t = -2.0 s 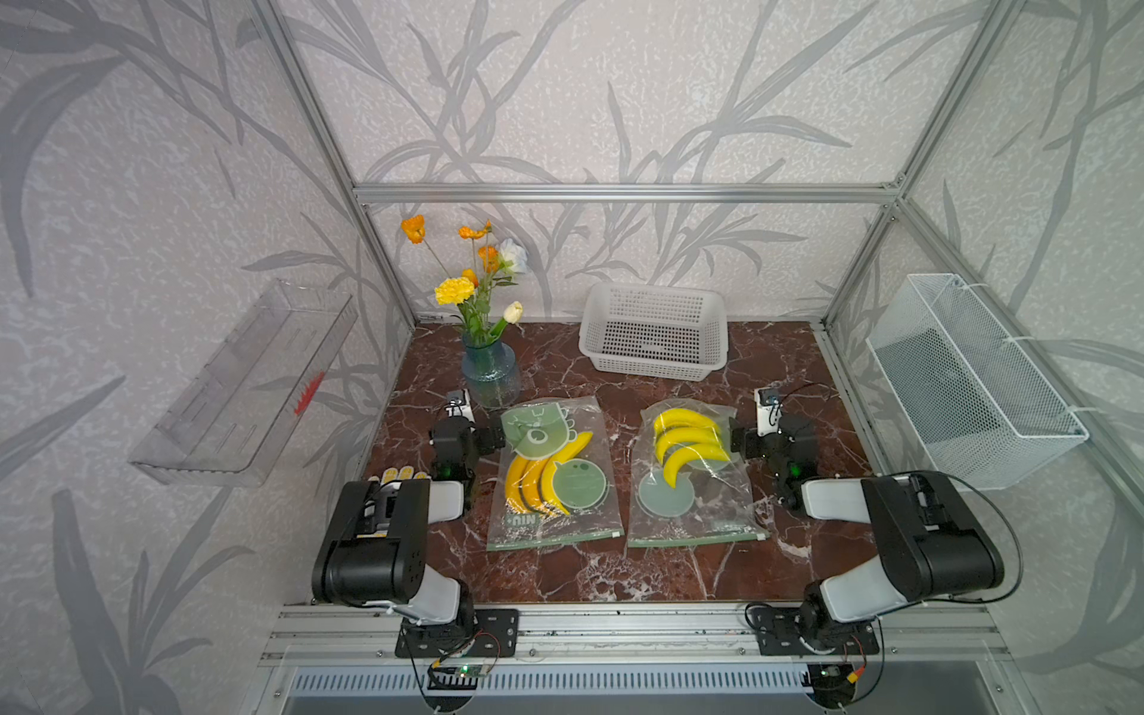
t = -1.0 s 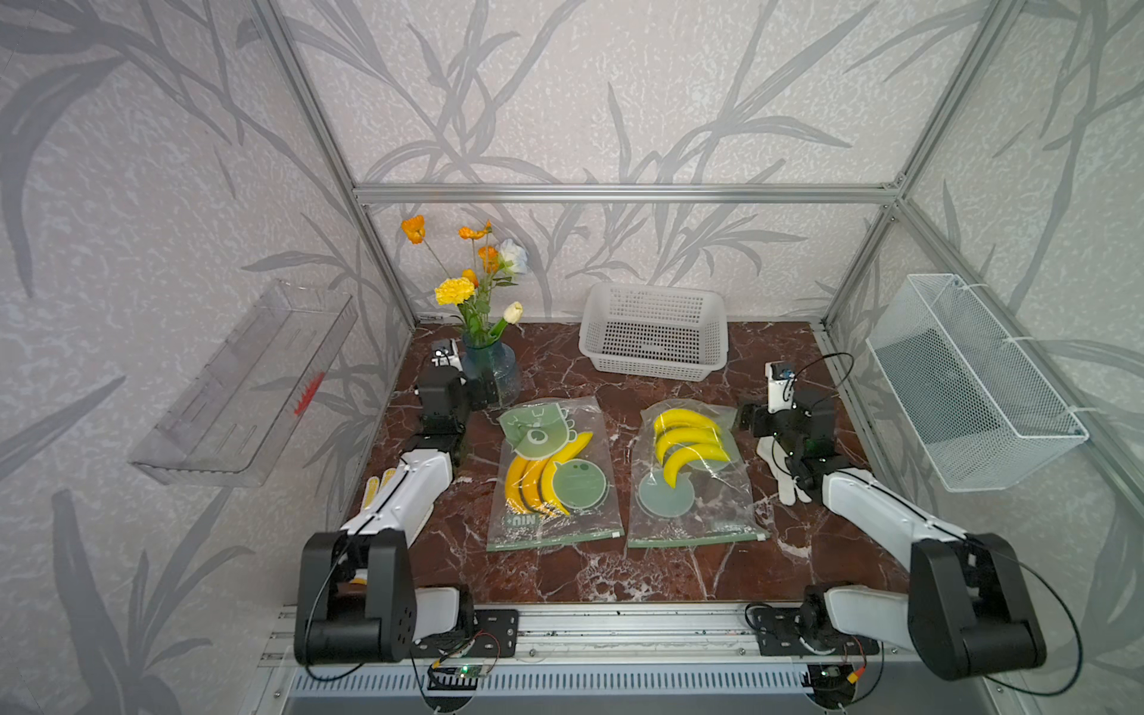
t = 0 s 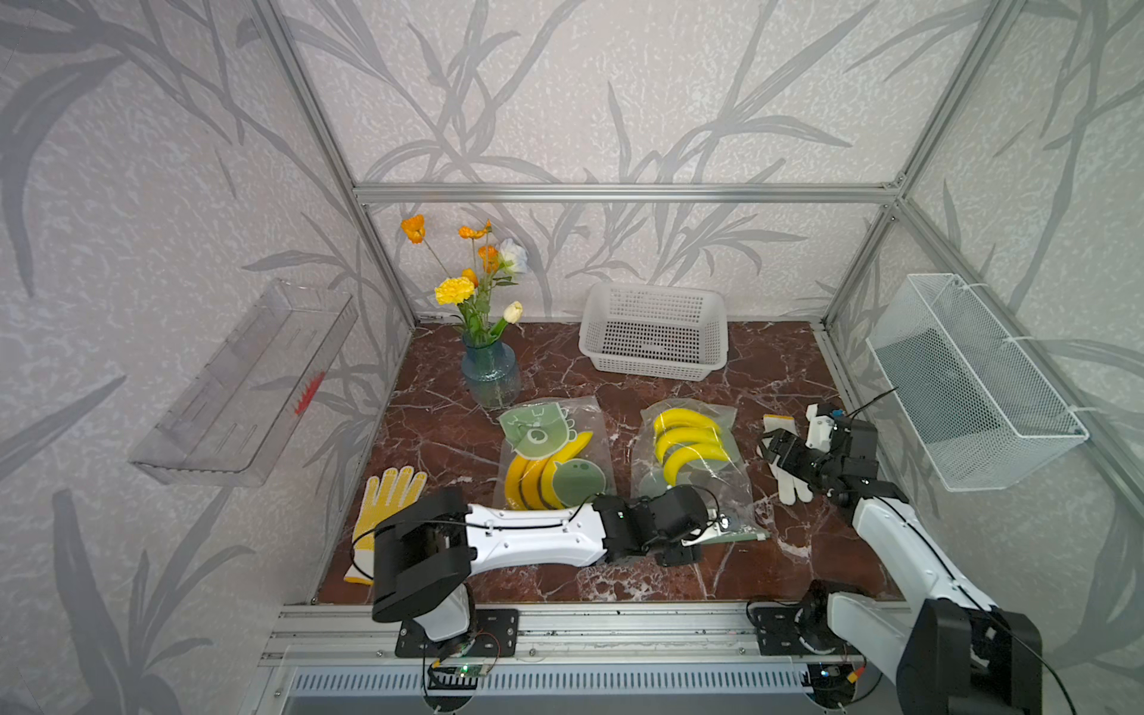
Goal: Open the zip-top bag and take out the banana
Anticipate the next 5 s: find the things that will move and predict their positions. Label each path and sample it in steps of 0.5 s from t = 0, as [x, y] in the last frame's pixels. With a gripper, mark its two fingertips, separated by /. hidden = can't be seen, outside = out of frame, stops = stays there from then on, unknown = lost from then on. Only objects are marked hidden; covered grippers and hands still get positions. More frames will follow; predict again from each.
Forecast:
clear zip-top bag with bananas: [692, 475] [692, 475] [692, 475] [692, 472] [691, 464] [684, 450] stops
robot's left gripper: [689, 506]/[697, 544] [720, 529]/[725, 563] [730, 531]/[733, 555] [727, 528]/[729, 541] [726, 528]/[726, 529] [709, 476]/[709, 477] [708, 469]/[708, 470] [700, 456]/[701, 457] stops
robot's right gripper: [758, 438]/[786, 454] [771, 435]/[798, 453] [766, 436]/[791, 454] [765, 437]/[790, 454] [762, 440]/[786, 456] [757, 435]/[775, 441] [734, 440]/[743, 437] [729, 442]/[735, 439] stops

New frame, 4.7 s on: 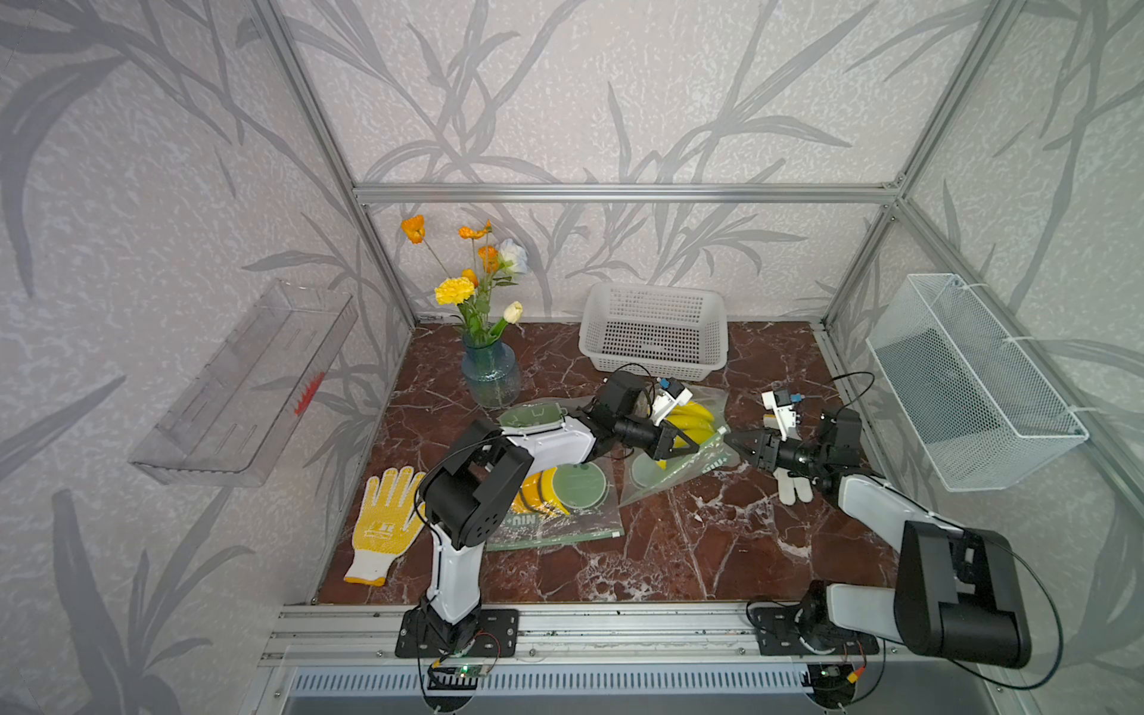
robot's left gripper: [698, 449]/[698, 449] [698, 448]/[698, 449] [692, 444]/[700, 449] [709, 428]/[716, 434] [712, 439]/[719, 445] [714, 436]/[720, 441] [716, 439]/[718, 442] [715, 440]/[717, 442] [714, 443]/[716, 445] [709, 449]/[711, 450] [701, 458]/[703, 459]

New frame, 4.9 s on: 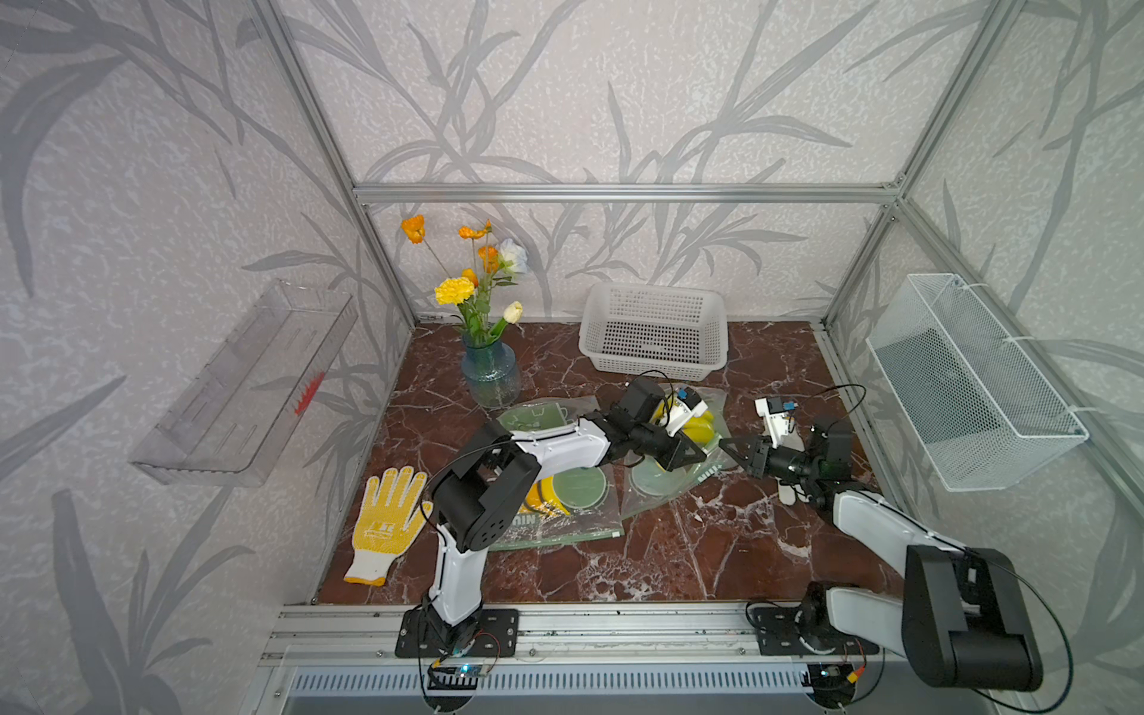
robot's left gripper: [702, 456]/[704, 458] [691, 467]/[693, 469] [671, 486]/[673, 488] [655, 502]/[657, 504] [644, 513]/[646, 515] [642, 515]/[644, 517] [641, 516]/[643, 517] [635, 508]/[647, 516] [663, 441]/[680, 454] [664, 460]/[677, 470] [662, 473]/[674, 483]

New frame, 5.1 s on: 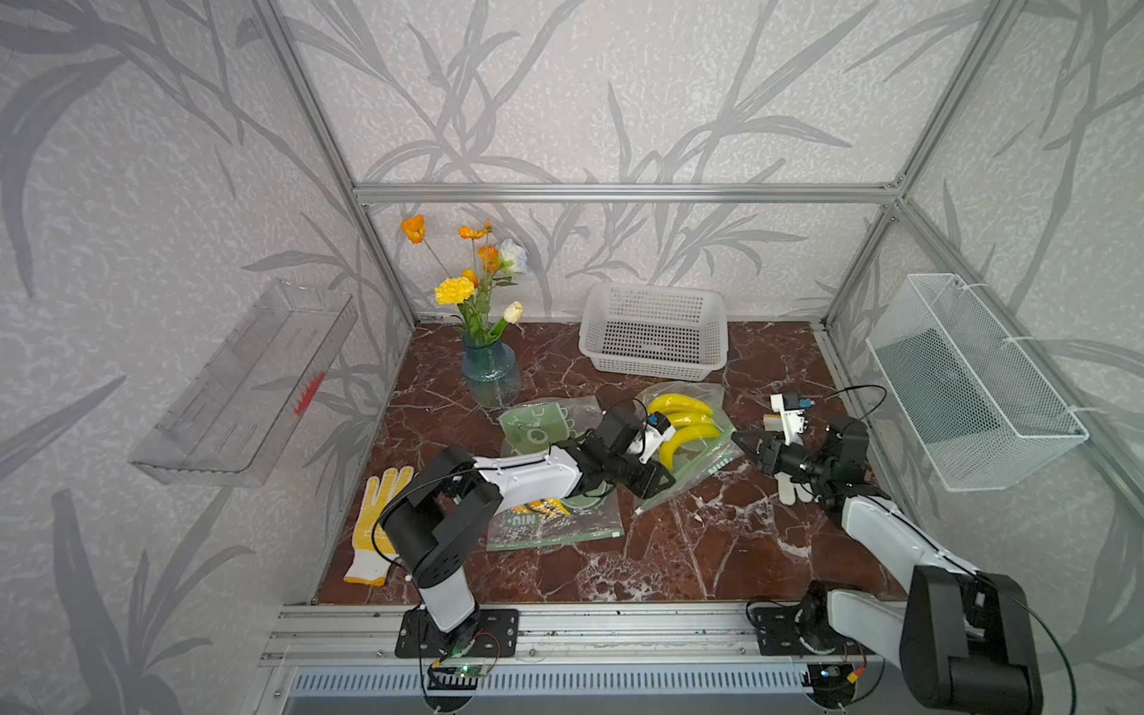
clear zip-top bag with bananas: [683, 442] [685, 442] [683, 440] [681, 438] [680, 437] [679, 436] [676, 436] [669, 434] [662, 430] stops
curved yellow banana: [683, 438] [685, 438] [685, 438] [682, 438] [680, 438] [678, 438] [674, 440] [668, 439] [661, 434] stops
pair of yellow bananas: [679, 413] [679, 413] [679, 413] [679, 412] [678, 411] [677, 410] [674, 412] [667, 410] [658, 405] stops
robot's left gripper: [663, 475]/[674, 484] [659, 490]/[668, 497] [657, 493]/[658, 494] [658, 489]/[659, 490] [660, 487]/[661, 488] [661, 481]/[662, 482] [661, 490]/[662, 491] [657, 490]/[658, 491] [653, 483]/[654, 484] [647, 471]/[648, 472] [646, 462]/[647, 462]
robot's right gripper: [733, 435]/[734, 435] [734, 437]/[735, 437] [736, 440]/[743, 440] [722, 449]/[737, 437] [686, 468]/[699, 459] [677, 486]/[689, 479] [677, 500]/[690, 495] [659, 482]/[684, 477] [652, 469]/[678, 464] stops

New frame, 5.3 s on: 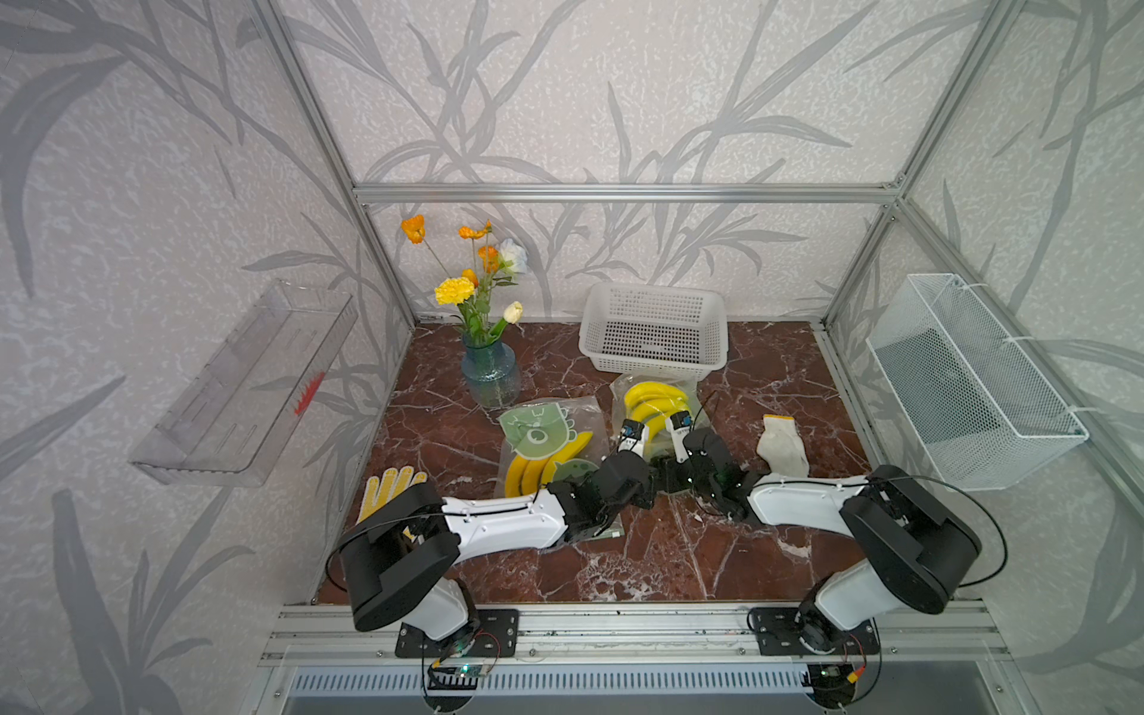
curved yellow banana: [658, 431] [657, 431] [656, 431] [655, 430] [655, 430] [659, 440] [664, 458] [674, 465] [686, 427] [678, 358] [663, 322]
robot's right gripper: [645, 463]/[670, 457] [638, 453]/[661, 449] [637, 451]/[657, 446] [638, 449]/[653, 444] [644, 446]/[651, 444] [655, 467]/[660, 466] [664, 490]/[669, 488] [674, 507]/[677, 505] [695, 463]/[698, 461] [679, 383]/[683, 381] [660, 343]/[664, 342]

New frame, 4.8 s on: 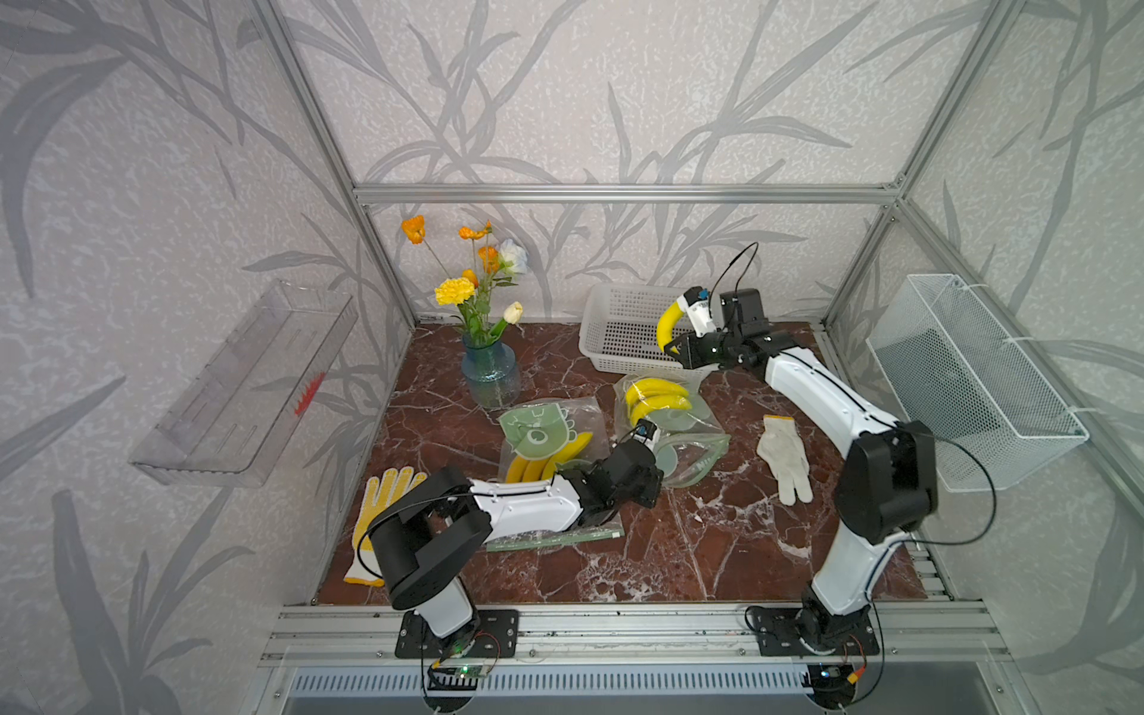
curved yellow banana: [669, 322] [670, 328] [675, 341] stops
robot's left gripper: [654, 470]/[655, 471] [657, 468]/[658, 469] [657, 469]/[658, 469] [657, 466]/[658, 466] [659, 463]/[660, 464] [653, 460]/[654, 460] [658, 454]/[660, 454] [663, 456]/[665, 456] [671, 461]/[672, 462] [677, 469]/[679, 470] [674, 473]/[676, 474]
robot's right gripper: [665, 348]/[670, 347] [667, 353]/[671, 353] [665, 355]/[675, 355] [663, 354]/[683, 354] [680, 364]/[703, 359] [682, 448]/[704, 435] [672, 464]/[694, 453] [657, 456]/[679, 447] [643, 473]/[665, 466] [640, 457]/[664, 452] [631, 453]/[656, 447]

